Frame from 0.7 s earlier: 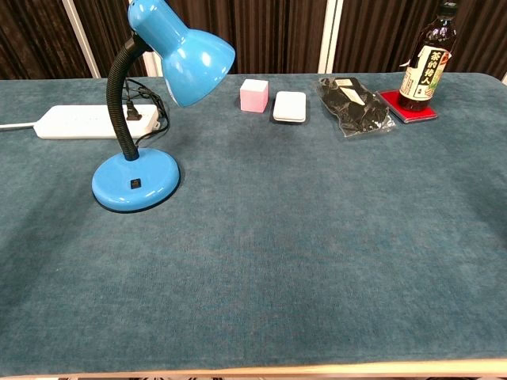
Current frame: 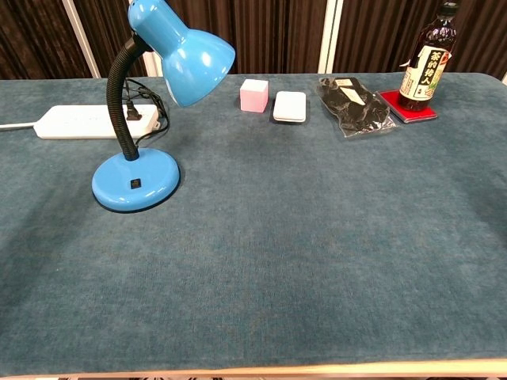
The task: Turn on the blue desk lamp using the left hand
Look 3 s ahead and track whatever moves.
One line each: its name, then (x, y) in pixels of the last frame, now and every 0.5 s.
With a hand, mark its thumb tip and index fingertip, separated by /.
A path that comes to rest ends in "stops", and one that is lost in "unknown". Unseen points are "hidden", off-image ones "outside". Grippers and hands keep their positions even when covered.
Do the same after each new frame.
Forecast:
left robot hand: outside (0, 146)/(16, 100) (65, 207)/(104, 161) (93, 222)/(130, 177) (103, 227)/(139, 182) (103, 230)/(139, 179) (109, 216)/(140, 159)

